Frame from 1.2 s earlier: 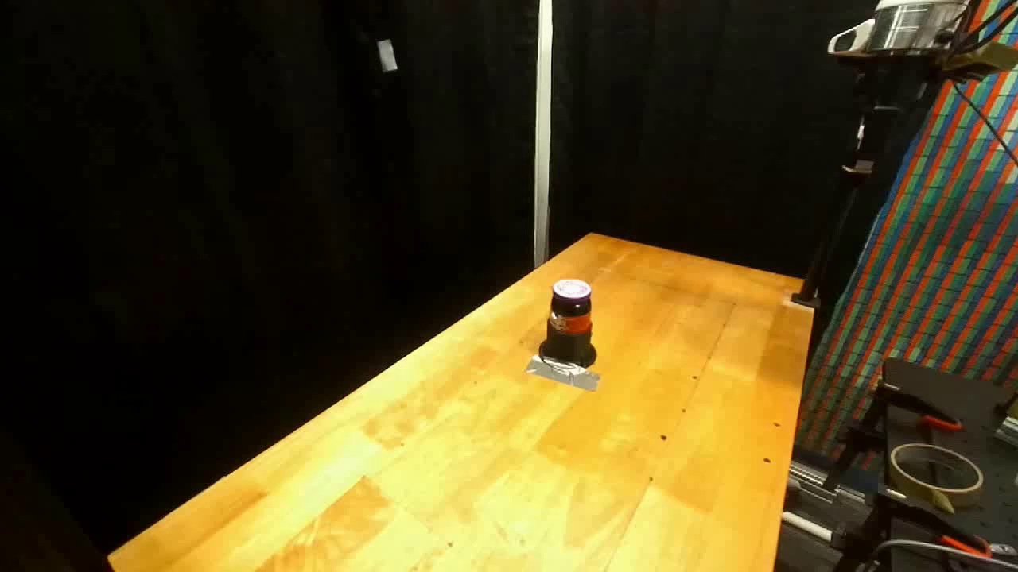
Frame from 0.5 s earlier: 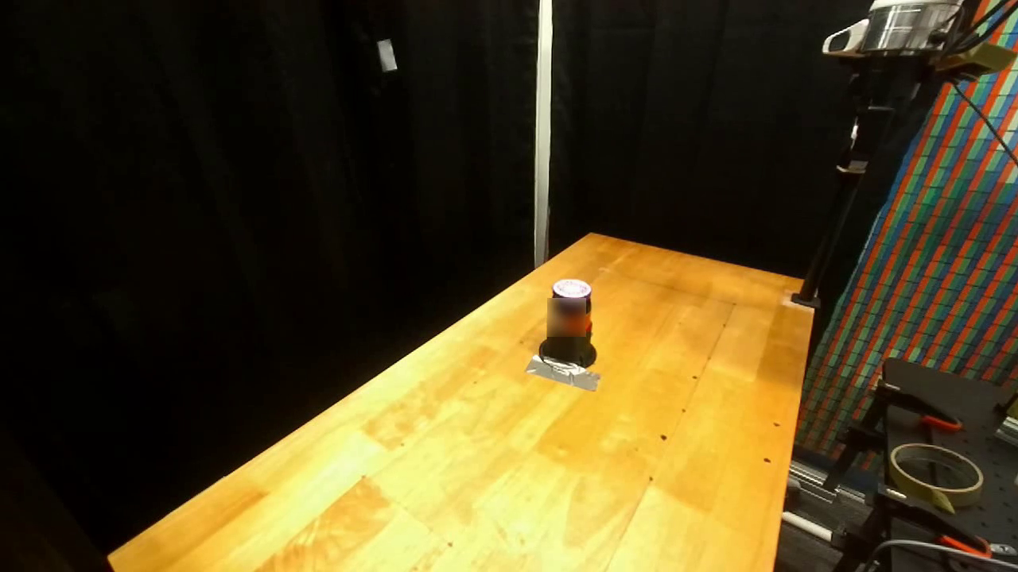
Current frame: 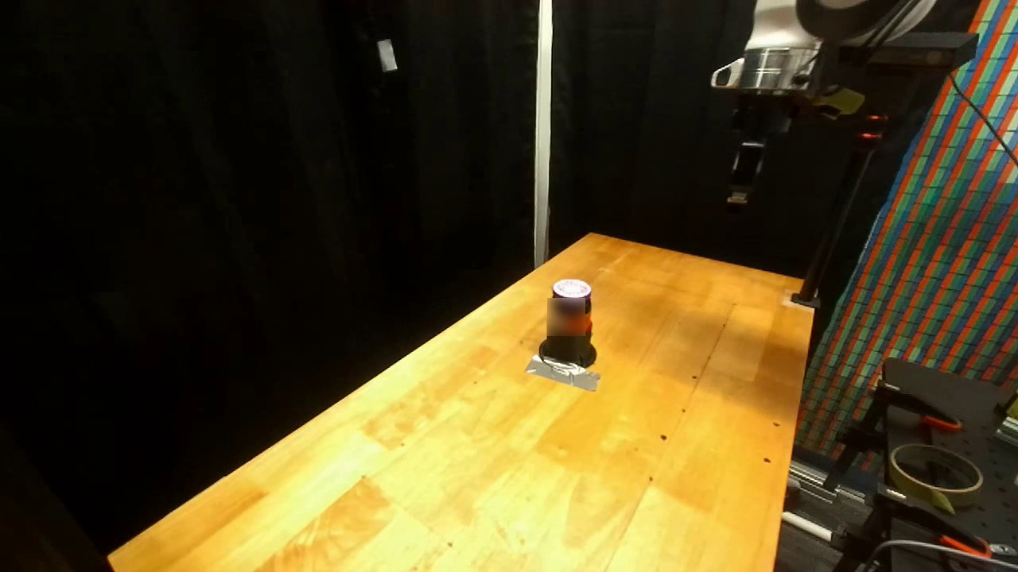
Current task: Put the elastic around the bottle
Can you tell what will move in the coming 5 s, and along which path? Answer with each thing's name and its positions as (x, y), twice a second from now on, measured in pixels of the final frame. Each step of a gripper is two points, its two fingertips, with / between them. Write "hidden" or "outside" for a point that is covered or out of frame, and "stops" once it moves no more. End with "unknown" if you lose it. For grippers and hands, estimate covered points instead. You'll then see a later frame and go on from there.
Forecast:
tan rubber band: (738, 200) (673, 226) (609, 251) (556, 275) (556, 292) (560, 305) (566, 310) (572, 310) (579, 310) stops
gripper: (739, 203)/(736, 215) (647, 231)/(633, 246) (591, 250)/(574, 268) (564, 264)/(546, 284) (564, 282)/(546, 303) (570, 294)/(555, 318) (580, 293)/(567, 320) (607, 300)/(598, 329) (609, 314)/(602, 331) (612, 314)/(609, 320) (609, 292)/(606, 297)

